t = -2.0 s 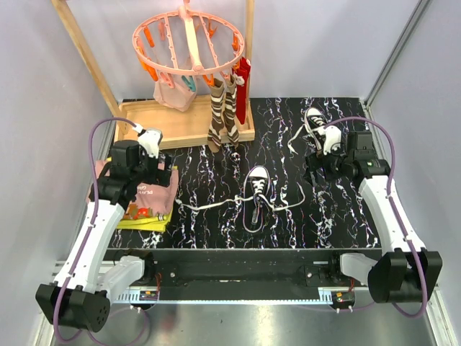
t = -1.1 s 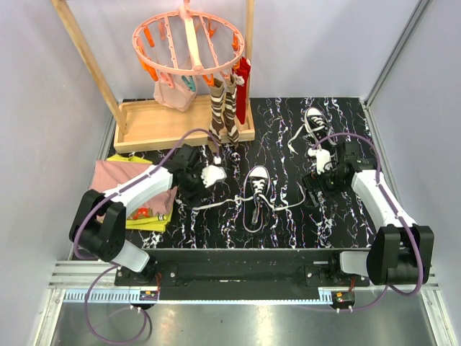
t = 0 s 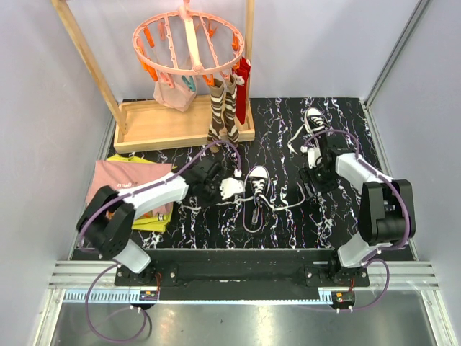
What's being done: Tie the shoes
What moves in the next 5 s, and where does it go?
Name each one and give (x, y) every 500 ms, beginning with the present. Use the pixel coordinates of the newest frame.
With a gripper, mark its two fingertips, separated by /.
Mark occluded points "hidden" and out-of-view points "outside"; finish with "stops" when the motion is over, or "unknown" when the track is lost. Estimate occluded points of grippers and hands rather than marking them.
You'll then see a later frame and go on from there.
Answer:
white shoelace: (245, 200) (251, 199) (257, 194) (250, 191) (238, 198) (237, 201) (235, 198) (233, 195) stops
robot's left gripper: (214, 205)/(214, 205) (221, 198)/(221, 198) (220, 202)/(220, 202) (216, 209)/(216, 209) (210, 224)/(210, 224) (209, 227)/(209, 227) (218, 191)/(218, 191) (217, 181)/(217, 181) stops
robot's right gripper: (307, 198)/(321, 193) (300, 193)/(310, 191) (297, 172)/(297, 172) (236, 160)/(236, 160) (194, 186)/(194, 186) (191, 192)/(201, 191) (243, 157)/(251, 151) (231, 207)/(233, 196) (214, 207)/(215, 197) (209, 206)/(209, 196) (217, 204)/(217, 204)

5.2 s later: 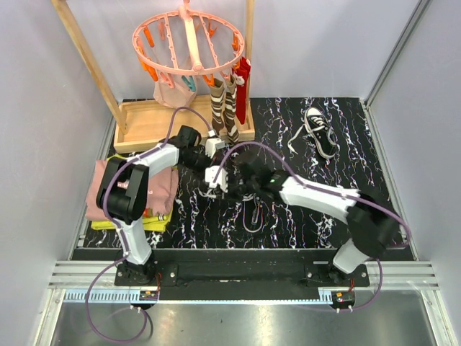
white shoelace: (235, 194) (239, 199) (245, 206) stops
robot's left gripper: (218, 184)/(218, 184) (210, 208)/(210, 208) (221, 196)/(223, 200) (243, 192)/(245, 196) (249, 193)/(251, 196) (253, 195)/(253, 195) (253, 195)/(253, 195) (253, 193)/(253, 193) (252, 189)/(252, 189) stops
robot's right gripper: (218, 196)/(218, 196) (250, 201)/(250, 201) (266, 202)/(266, 202) (267, 200)/(267, 200) (267, 203)/(267, 203) (267, 204)/(267, 204) (267, 207)/(267, 207) (265, 201)/(265, 201) (268, 203)/(268, 203) (267, 202)/(267, 202) (264, 195)/(264, 195)

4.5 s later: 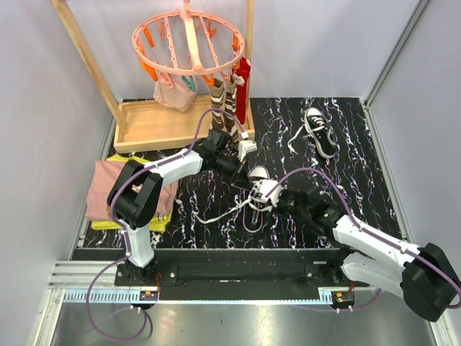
robot's left gripper: (252, 189)/(252, 189) (252, 189)/(252, 189) (252, 187)/(252, 187) (252, 187)/(252, 187) (251, 190)/(251, 190) (238, 188)/(242, 194) (236, 176)/(234, 190) (247, 180)/(242, 194) (253, 185)/(248, 195) (253, 187)/(253, 189) (249, 189)/(249, 189)
robot's right gripper: (267, 201)/(267, 201) (264, 196)/(264, 196) (264, 188)/(264, 188) (262, 194)/(262, 194) (257, 191)/(257, 191) (256, 191)/(256, 191) (254, 191)/(254, 191) (256, 192)/(256, 192) (257, 194)/(257, 194) (257, 194)/(257, 194) (256, 202)/(263, 188)

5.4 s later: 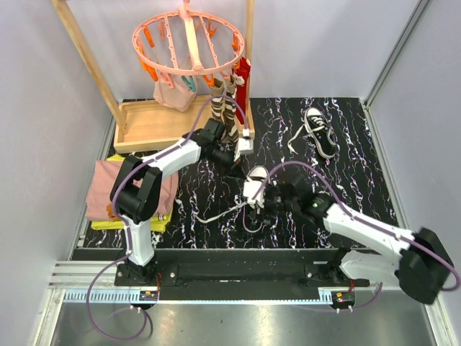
white shoelace: (242, 200) (238, 195) (238, 195) (238, 195) (238, 195) (240, 193) (244, 190) (252, 192) (252, 190) (246, 194) (246, 194)
robot's left gripper: (247, 178)/(247, 178) (242, 178)/(242, 178) (242, 179)/(242, 179) (240, 186)/(240, 186) (242, 188)/(242, 188) (242, 188)/(242, 188) (241, 188)/(241, 188) (213, 181)/(213, 181) (192, 180)/(192, 180) (173, 203)/(173, 203) (176, 203)/(176, 203)
robot's right gripper: (249, 215)/(251, 196) (222, 222)/(219, 209) (216, 226)/(212, 213) (216, 228)/(213, 213) (214, 224)/(210, 206) (214, 219)/(213, 215) (229, 204)/(229, 204) (279, 185)/(279, 185) (314, 180)/(314, 180) (313, 197)/(313, 197) (307, 196)/(307, 196)

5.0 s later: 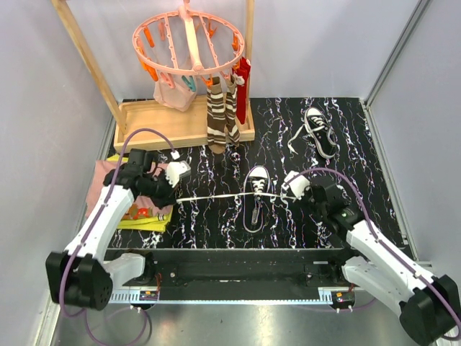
white shoelace: (246, 194) (245, 195) (246, 195) (251, 197) (256, 198) stops
robot's left gripper: (176, 202)/(176, 202) (169, 197)/(169, 197) (179, 203)/(179, 203) (185, 196)/(190, 202) (196, 164)/(205, 187) (232, 189)/(234, 197) (241, 193)/(243, 199) (247, 194)/(248, 195) (250, 191)/(250, 191) stops
robot's right gripper: (307, 196)/(307, 196) (313, 197)/(313, 197) (304, 201)/(304, 201) (288, 199)/(301, 181) (281, 188)/(297, 168) (279, 201)/(295, 184) (287, 213)/(299, 194) (289, 215)/(297, 200) (287, 215)/(290, 205) (291, 220)/(293, 209) (297, 212)/(297, 212)

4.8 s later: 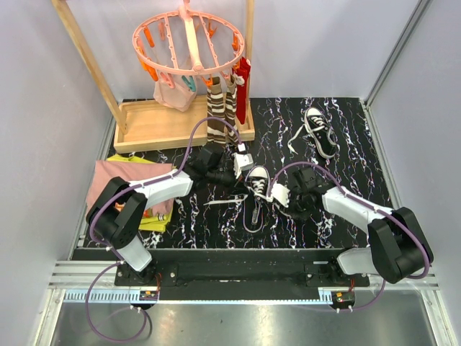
white shoelace: (256, 197) (256, 195) (252, 193) (249, 191) (249, 193) (249, 193) (249, 193) (249, 194) (244, 194) stops
robot's left gripper: (250, 192)/(250, 192) (249, 193)/(249, 193) (246, 197)/(246, 197) (246, 198)/(246, 198) (248, 196)/(248, 196) (249, 195)/(249, 195) (252, 191)/(252, 191) (253, 191)/(253, 191) (225, 172)/(225, 184) (238, 180)/(233, 190) (235, 184)/(229, 192)
robot's right gripper: (293, 216)/(293, 213) (292, 182)/(292, 182) (255, 161)/(255, 161) (241, 172)/(247, 164) (255, 182)/(260, 176) (252, 188)/(256, 184) (250, 187)/(253, 184) (251, 187)/(251, 187) (253, 191)/(253, 191) stops

